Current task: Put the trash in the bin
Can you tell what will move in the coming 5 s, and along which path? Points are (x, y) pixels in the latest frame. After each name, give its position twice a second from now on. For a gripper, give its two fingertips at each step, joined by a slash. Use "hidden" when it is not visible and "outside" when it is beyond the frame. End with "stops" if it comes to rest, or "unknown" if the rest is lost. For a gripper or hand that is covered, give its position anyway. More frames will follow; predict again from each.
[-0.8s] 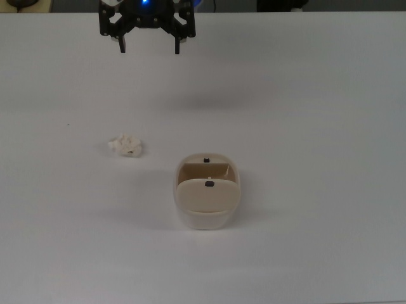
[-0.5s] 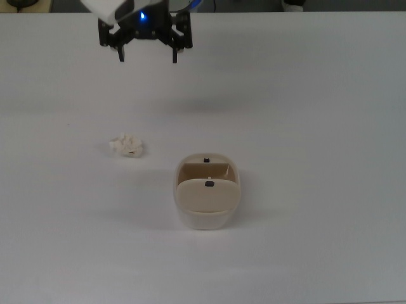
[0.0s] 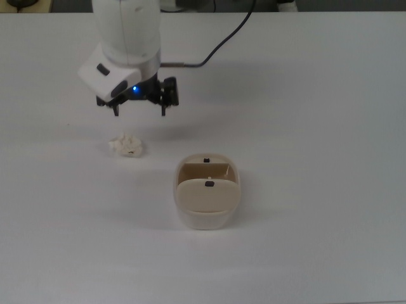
crumpled white paper ball: (126, 146) (125, 145) (124, 147) (132, 142) (162, 150) (201, 173) (209, 186) stops
gripper: (119, 111)/(162, 112) (120, 142)/(157, 144) (111, 150)/(142, 153) (113, 151)/(129, 153) (162, 151)/(180, 150) (188, 178)/(216, 177) (175, 165)/(220, 162) (135, 68)/(183, 71) (122, 39)/(170, 43) (117, 40)/(166, 45) (117, 40)/(166, 44)

